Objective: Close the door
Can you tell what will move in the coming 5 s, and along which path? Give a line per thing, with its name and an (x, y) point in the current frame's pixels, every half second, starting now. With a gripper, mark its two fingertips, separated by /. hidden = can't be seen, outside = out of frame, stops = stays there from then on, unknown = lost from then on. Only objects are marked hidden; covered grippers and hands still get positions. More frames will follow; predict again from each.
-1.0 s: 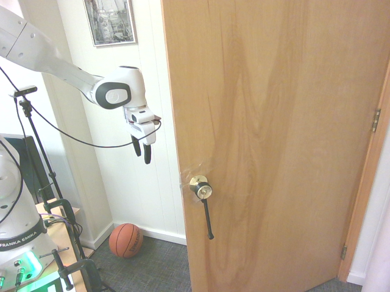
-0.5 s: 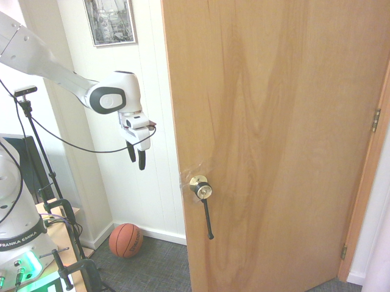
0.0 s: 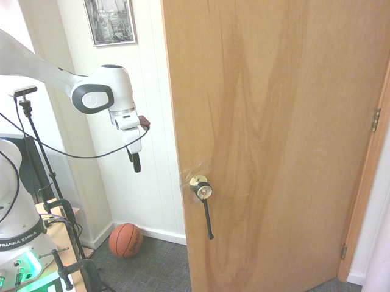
wooden door with brass knob: (272, 142) (272, 142) (272, 142) (272, 142) (271, 141) (270, 136) (272, 131) stops
gripper: (139, 171)/(134, 161) (148, 187)/(147, 173) (151, 201)/(153, 184) (175, 198)/(176, 179) (217, 186)/(213, 166) (207, 151)/(200, 138) (192, 131)/(184, 122) (184, 127)/(174, 121) (186, 126)/(176, 120) (185, 124)/(177, 118) (190, 109)/(187, 106)

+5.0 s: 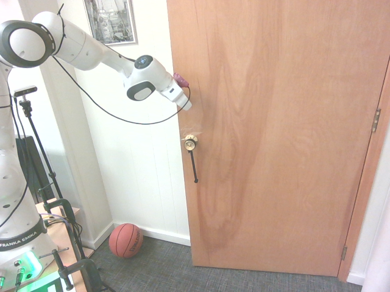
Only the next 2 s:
gripper: (190, 109)/(187, 106) (191, 100)/(191, 100) (199, 109)/(199, 109) stops

